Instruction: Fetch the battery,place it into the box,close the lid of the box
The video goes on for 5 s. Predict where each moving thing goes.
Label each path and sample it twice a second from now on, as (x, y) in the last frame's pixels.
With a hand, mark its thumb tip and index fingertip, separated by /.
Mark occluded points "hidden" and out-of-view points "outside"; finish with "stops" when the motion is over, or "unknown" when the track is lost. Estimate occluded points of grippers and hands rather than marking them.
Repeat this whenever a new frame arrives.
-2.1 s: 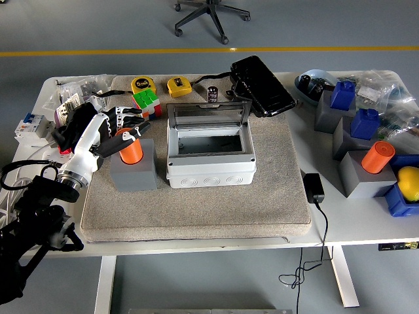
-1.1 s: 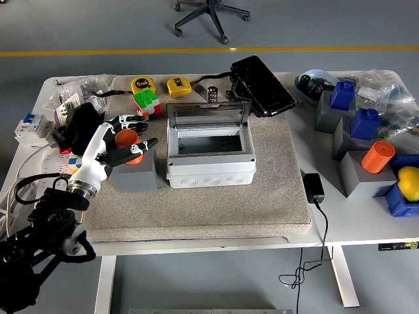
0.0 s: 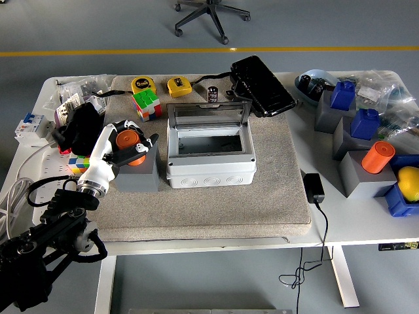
orange cylindrical battery: (131, 148) (141, 139) (172, 129) (210, 132) (227, 139) (217, 144) (213, 145) stops
left robot hand: (157, 136)/(142, 133) (167, 124)/(154, 124) (202, 121)/(190, 116) (239, 135)/(231, 120) (250, 149)/(246, 127) (251, 152)/(252, 134) (254, 152)/(255, 129) (251, 142)/(248, 112) (216, 141)/(207, 118) (222, 152)/(215, 132) (268, 142)/(261, 124)

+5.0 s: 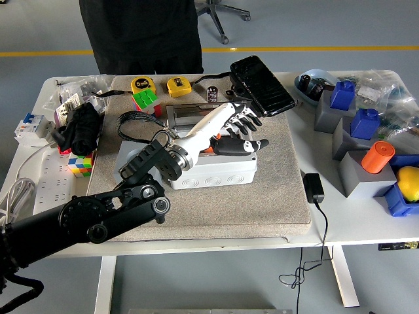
tinted transparent box lid: (209, 114) (209, 114) (209, 114) (209, 114) (209, 114) (209, 114) (209, 114) (210, 122) (210, 133) (209, 139) (209, 139)
left robot hand: (268, 142)/(261, 124) (259, 139)/(254, 121) (238, 147)/(237, 129) (228, 149)/(222, 132) (225, 139)/(217, 122) (228, 76)/(217, 57) (227, 114)/(219, 95) (228, 136)/(219, 118) (233, 146)/(223, 128) (214, 119)/(206, 107) (128, 43)/(126, 38)
human hand: outside outside outside (211, 35)/(211, 44) (181, 98)/(192, 113) (179, 99)/(191, 120) (179, 100)/(191, 120) (180, 98)/(189, 117) (176, 97)/(186, 112) (159, 90)/(175, 98) outside

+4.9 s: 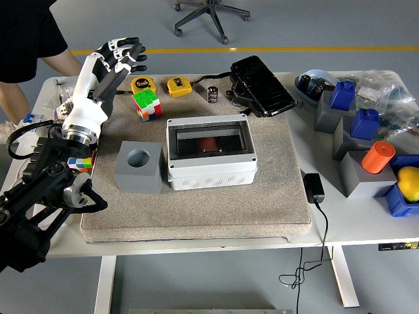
left robot hand: (140, 45)/(138, 40) (81, 35)/(78, 33) (69, 36)/(65, 34) (65, 38)/(62, 35) (64, 41)/(61, 38) (66, 53)/(62, 51) (71, 79)/(67, 77) (77, 94)/(73, 92) (78, 85)/(73, 83) (87, 74)/(83, 72) (88, 59)/(84, 57)

